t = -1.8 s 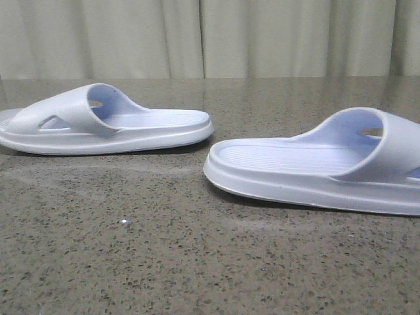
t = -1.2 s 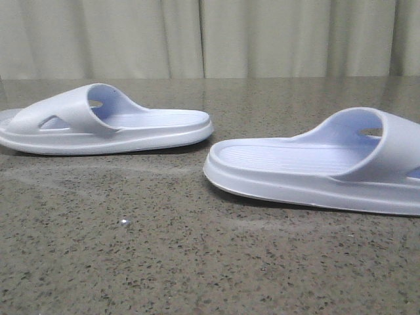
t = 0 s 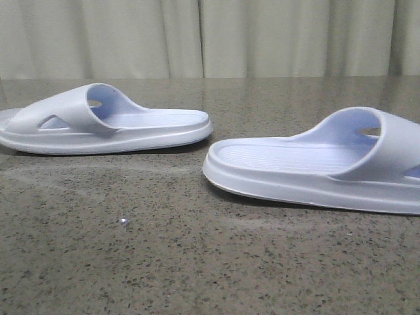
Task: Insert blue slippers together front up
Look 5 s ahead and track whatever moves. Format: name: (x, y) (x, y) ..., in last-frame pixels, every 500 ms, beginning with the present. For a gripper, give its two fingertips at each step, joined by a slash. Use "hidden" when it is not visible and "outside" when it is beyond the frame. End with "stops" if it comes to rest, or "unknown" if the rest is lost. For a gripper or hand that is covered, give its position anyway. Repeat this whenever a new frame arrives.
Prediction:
pale blue slipper: (105, 125) (105, 125) (105, 125) (105, 125) (105, 125) (105, 125) (105, 125) (101, 122) (83, 108) (64, 93) (86, 62)
pale blue slipper: (340, 168) (340, 168) (340, 168) (340, 168) (332, 167) (328, 166) (327, 164) (324, 152) (312, 96) (300, 40) (284, 30)
right gripper: outside outside outside outside outside outside outside outside outside (404, 9)/(416, 26) (381, 16)/(393, 31)

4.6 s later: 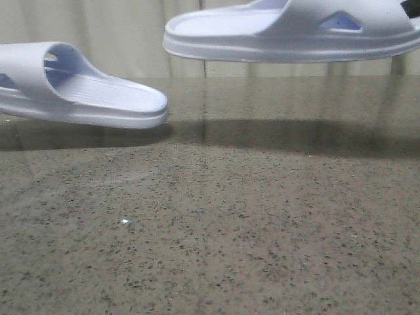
pale blue slipper: (60, 91) (93, 54) (107, 57) (87, 90) (91, 94) (91, 94) (125, 104) (140, 121) stops
pale blue slipper: (297, 29) (281, 30) (230, 39) (167, 71) (155, 75) (164, 89) (204, 95) (209, 93) stops
left gripper: outside outside (5, 30)/(0, 51) (1, 46)/(0, 63) (9, 54)/(0, 72) (2, 48)/(0, 65) (44, 55)/(26, 72) (60, 37)/(34, 62) outside outside outside
right gripper: (404, 9)/(416, 26) (375, 18)/(387, 32) (322, 29)/(335, 43) (243, 62)/(257, 72) (222, 68)/(236, 76) (294, 49)/(303, 70) (329, 31)/(340, 51) (335, 35)/(345, 52) outside outside outside

